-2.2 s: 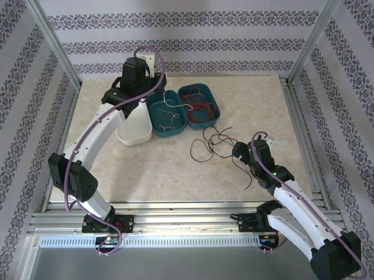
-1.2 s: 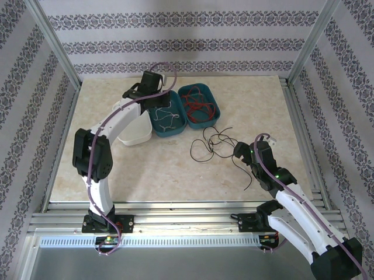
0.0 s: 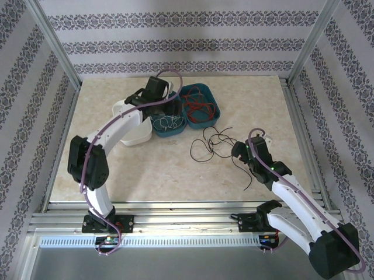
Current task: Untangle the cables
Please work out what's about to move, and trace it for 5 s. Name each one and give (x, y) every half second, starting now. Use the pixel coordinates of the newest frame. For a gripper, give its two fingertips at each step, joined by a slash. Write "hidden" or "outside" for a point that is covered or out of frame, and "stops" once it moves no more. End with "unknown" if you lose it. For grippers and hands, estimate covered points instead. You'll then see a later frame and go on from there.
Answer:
white cable: (217, 142) (217, 142) (217, 142) (218, 142) (219, 143) (219, 143) (219, 142) (219, 142) (219, 142) (220, 140) (222, 129)
black cable: (221, 143) (221, 143) (221, 143) (222, 143) (223, 144) (223, 144) (223, 143) (223, 143) (222, 143) (223, 144) (228, 147)
robot's left gripper: (165, 108)/(178, 108) (195, 123)/(204, 126) (206, 132)/(212, 134) (207, 136)/(212, 138) (219, 145)/(223, 147) (210, 133)/(218, 136) (206, 131)/(211, 132) (205, 137)/(209, 138) (208, 138)/(208, 138) (215, 125)/(215, 125) (222, 119)/(222, 119)

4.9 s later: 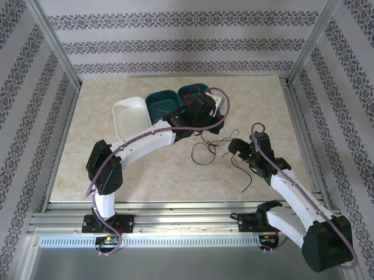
white cable: (223, 135) (217, 114) (199, 107) (177, 107) (168, 110) (171, 113) (170, 117) stops
black cable: (227, 145) (232, 155) (234, 162) stops
robot's left gripper: (221, 120)/(221, 120) (218, 107)/(218, 107) (190, 94)/(190, 94) (166, 92)/(166, 92) (159, 95)/(159, 95) (163, 100)/(163, 100) (158, 102)/(162, 102) (156, 105)/(165, 104) (181, 131)/(194, 137) (190, 143)/(201, 149) (193, 144)/(202, 150)

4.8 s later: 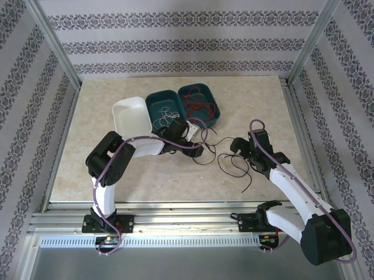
short black cable: (204, 153) (205, 153) (207, 145) (193, 135) (176, 128) (154, 125) (137, 124) (135, 126) stops
robot's left gripper: (191, 145)/(201, 150) (198, 147)/(200, 148) (200, 140)/(201, 140) (200, 131)/(200, 131) (160, 113)/(161, 113) (132, 114)/(132, 114) (129, 122)/(129, 122) (124, 125)/(131, 124) (135, 111)/(147, 110) (203, 132)/(212, 135) (221, 135)/(228, 140)
robot's right gripper: (236, 145)/(254, 155) (237, 144)/(255, 155) (237, 145)/(255, 156) (236, 148)/(254, 158) (236, 148)/(254, 159) (235, 148)/(253, 158) (234, 151)/(251, 160) (235, 152)/(249, 159) (240, 150)/(250, 155) (244, 148)/(251, 153) (245, 148)/(253, 154)

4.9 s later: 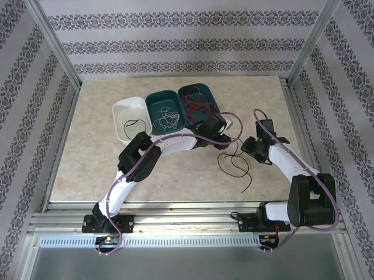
long black cable: (227, 155) (227, 155) (228, 154) (228, 154) (228, 154) (228, 155) (227, 150) (216, 138) (189, 125) (162, 112) (142, 107)
black cable: (234, 162) (234, 162) (234, 161) (234, 160) (234, 161) (236, 160) (239, 159) (242, 158) (243, 156) (245, 154) (245, 153)
robot's left gripper: (219, 136)/(226, 141) (221, 136)/(227, 142) (221, 139)/(225, 142) (222, 140)/(222, 140) (222, 140)/(222, 140) (220, 142)/(220, 142) (218, 133)/(218, 133) (215, 128)/(215, 128) (209, 119)/(209, 119) (183, 105)/(183, 105) (135, 100)/(135, 100)
robot's right gripper: (245, 148)/(253, 153) (245, 148)/(252, 154) (243, 149)/(250, 154) (242, 149)/(249, 154) (240, 151)/(244, 155) (242, 151)/(242, 151) (248, 147)/(249, 147) (251, 146)/(251, 146) (256, 141)/(256, 141) stops

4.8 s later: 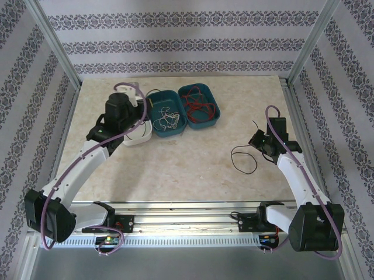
long black cable: (146, 104) (137, 111) (128, 119) (131, 113) (126, 112) (130, 115) (135, 118) (135, 120) stops
robot's left gripper: (149, 101)/(149, 101) (115, 103)/(115, 103) (113, 110)/(113, 110) (113, 103)/(113, 103) (109, 101)/(109, 101) (123, 103)/(123, 103) (139, 104)/(139, 104) (136, 110)/(136, 110) (133, 118)/(134, 117) (127, 118)/(133, 115) (122, 114)/(133, 109)

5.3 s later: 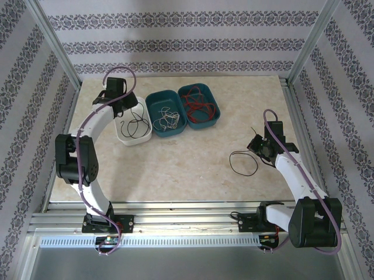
black cable: (244, 157) (239, 152) (237, 147) (238, 142) (237, 142) (235, 142) (211, 128) (188, 113) (164, 99) (154, 104) (143, 110)
robot's left gripper: (117, 106)/(131, 100) (142, 111)/(162, 110) (188, 134)/(201, 139) (214, 145)/(224, 151) (222, 150)/(225, 152) (224, 142)/(224, 142) (224, 137)/(224, 137) (209, 116)/(209, 116) (169, 97)/(169, 97) (131, 92)/(131, 92) (121, 99)/(121, 99)
robot's right gripper: (254, 146)/(255, 147) (250, 144)/(250, 145) (248, 136)/(248, 137) (252, 133)/(252, 133) (251, 132)/(252, 133) (250, 139)/(250, 139) (236, 144)/(241, 149) (236, 141)/(244, 149) (240, 138)/(251, 148) (239, 134)/(255, 146) (240, 134)/(256, 146)

